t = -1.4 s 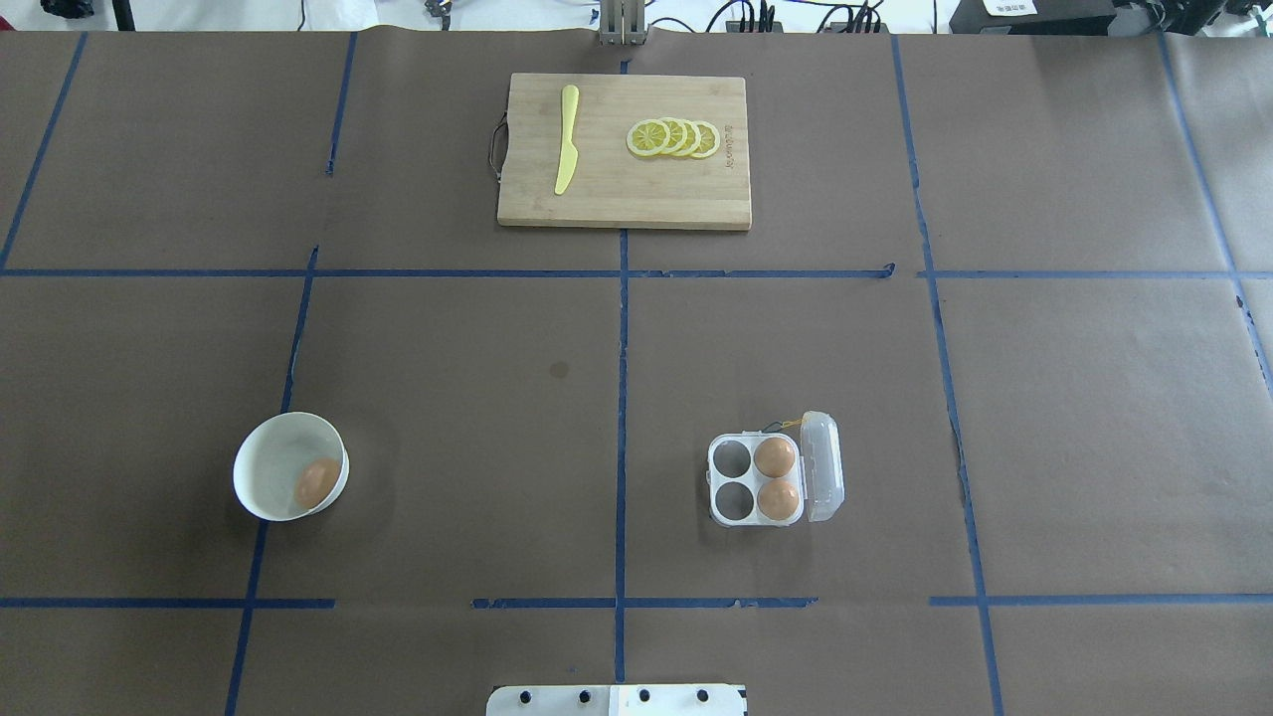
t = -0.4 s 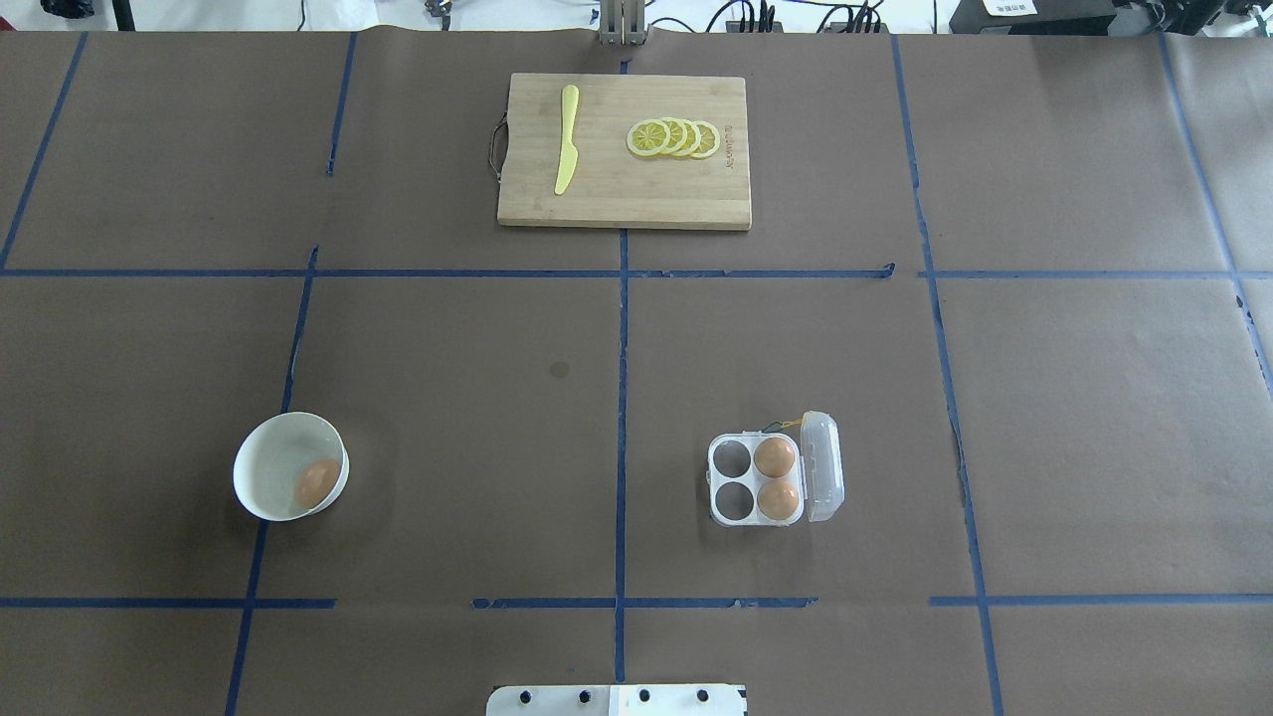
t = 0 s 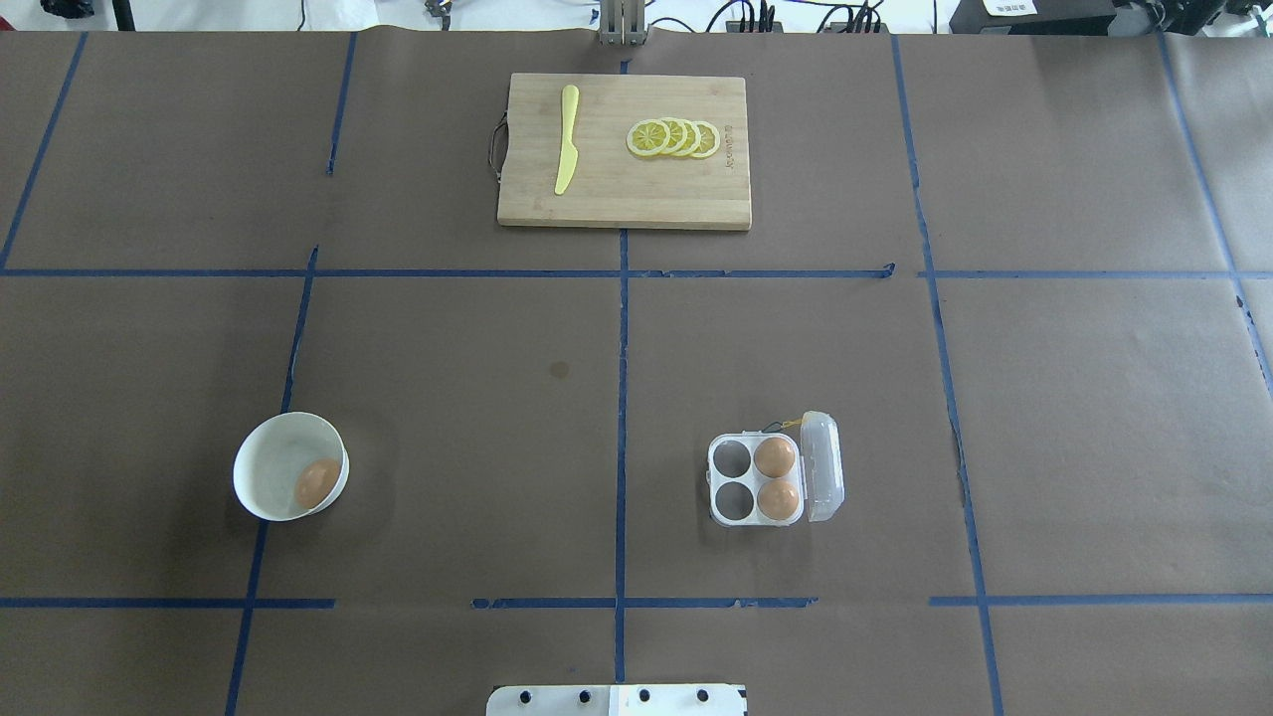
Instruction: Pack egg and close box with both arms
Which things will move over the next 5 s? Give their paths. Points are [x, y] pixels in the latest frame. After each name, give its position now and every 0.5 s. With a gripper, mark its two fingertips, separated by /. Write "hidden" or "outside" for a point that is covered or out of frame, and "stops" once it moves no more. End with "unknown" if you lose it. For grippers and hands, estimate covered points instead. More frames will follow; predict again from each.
brown egg: [316, 481] [316, 481] [316, 481] [316, 481] [316, 481] [316, 481] [316, 481] [316, 481] [323, 476] [328, 471] [357, 446]
robot's left gripper: outside outside outside outside [110, 311]/[167, 340] [220, 403]/[270, 428] [266, 458]/[310, 477] [296, 458]/[339, 474] [302, 463]/[345, 479] [308, 474]/[348, 490] [319, 473]/[351, 486]

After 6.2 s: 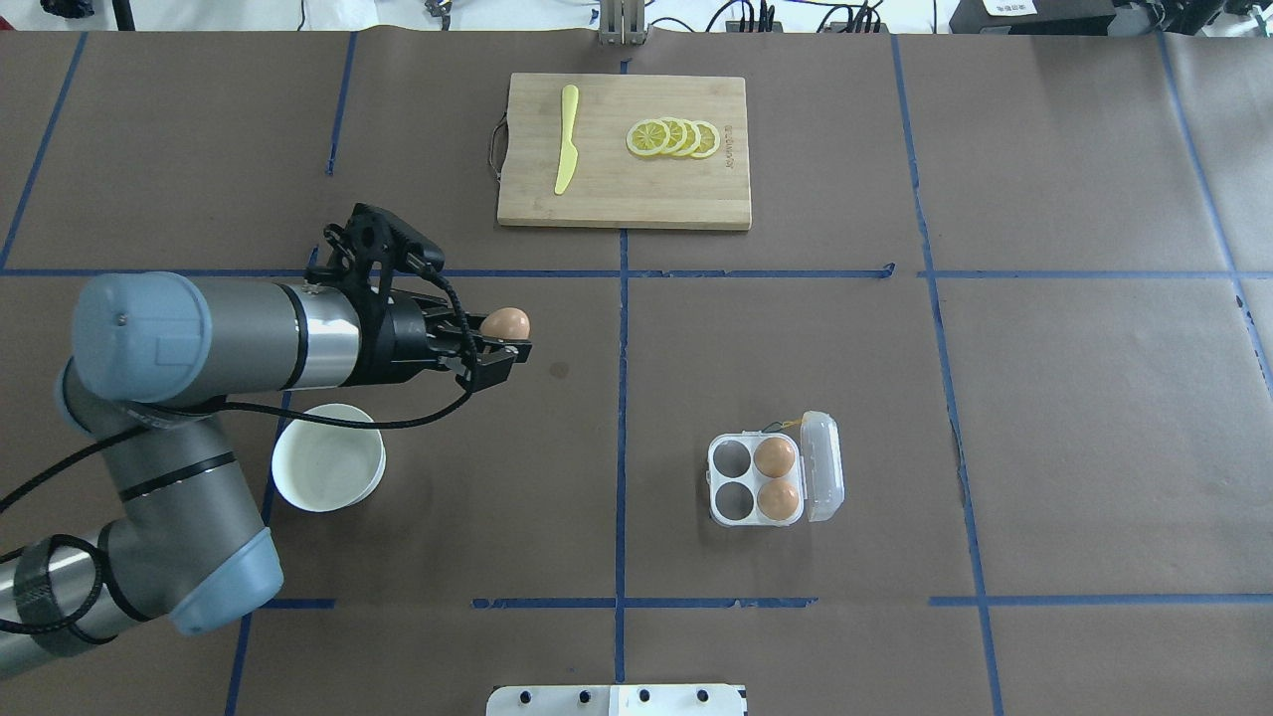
brown egg: [505, 326] [610, 387] [697, 426] [748, 463] [746, 473] [736, 499] stops
robot's left gripper: [506, 332]/[535, 355] [640, 394]/[664, 427] [731, 429]/[757, 463] [744, 453]/[770, 487] [743, 454]/[772, 493] [729, 444]/[776, 508] [712, 402]/[761, 464] [586, 307]/[644, 361] [295, 157]/[361, 201] [25, 157]/[103, 191] outside

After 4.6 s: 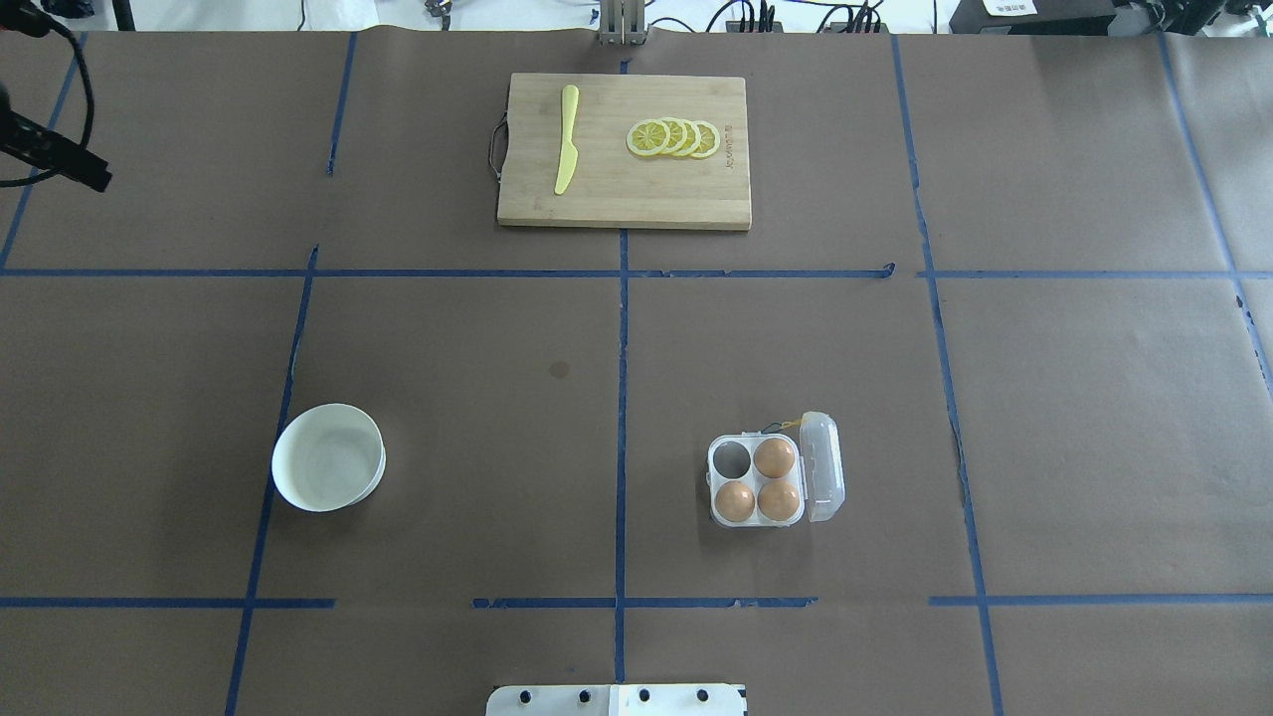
clear plastic egg box: [774, 473] [774, 473] [774, 473] [774, 473] [774, 473] [774, 473] [759, 477] [746, 479] stops
robot's left gripper: outside/[65, 198] outside outside outside outside outside stops
robot's right gripper: outside outside outside outside [1157, 341]/[1161, 340] [964, 418]/[964, 418] [822, 460]/[822, 460] [800, 449]/[800, 449] [900, 394]/[900, 394] [1073, 331]/[1097, 326] outside

